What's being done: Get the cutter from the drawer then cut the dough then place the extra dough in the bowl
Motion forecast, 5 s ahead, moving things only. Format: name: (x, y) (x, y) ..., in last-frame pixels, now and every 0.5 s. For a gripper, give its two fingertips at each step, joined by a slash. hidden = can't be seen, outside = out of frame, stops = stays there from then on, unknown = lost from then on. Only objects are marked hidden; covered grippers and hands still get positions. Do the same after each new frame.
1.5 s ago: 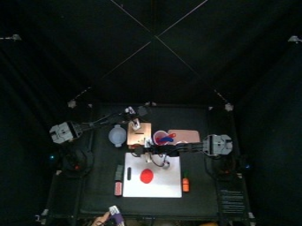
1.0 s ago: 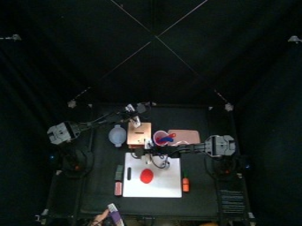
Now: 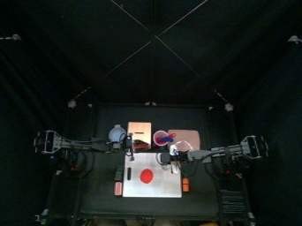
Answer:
small metal cookie cutter: (166, 165) (166, 165) (166, 165) (166, 165) (162, 167) (154, 170) (149, 171) (147, 175) stops
left gripper: (149, 145)/(148, 143) (147, 149)/(146, 146) (145, 153)/(144, 148) (144, 154)/(144, 149) (144, 154)/(144, 149) (143, 152)/(143, 148) (141, 147)/(140, 145) stops
right gripper: (167, 169)/(166, 160) (166, 169)/(165, 161) (166, 169)/(165, 161) (166, 169)/(165, 162) (162, 170)/(161, 164) (154, 173)/(153, 167) (149, 174)/(148, 168) (148, 178)/(147, 172) (147, 178)/(146, 172) (147, 179)/(146, 171) (148, 178)/(147, 169)

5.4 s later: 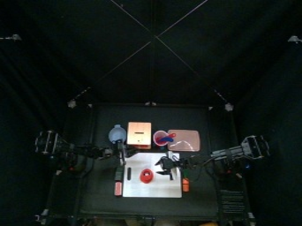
left gripper: (139, 151)/(138, 148) (143, 166)/(143, 162) (143, 176)/(143, 168) (143, 180)/(144, 170) (144, 179)/(145, 171) (145, 179)/(145, 171) (145, 178)/(145, 172) stops
right gripper: (156, 172)/(155, 165) (159, 172)/(158, 164) (155, 175)/(153, 167) (152, 178)/(151, 170) (151, 180)/(150, 171) (151, 180)/(150, 172) (150, 178)/(150, 172) (149, 176)/(149, 173) stops

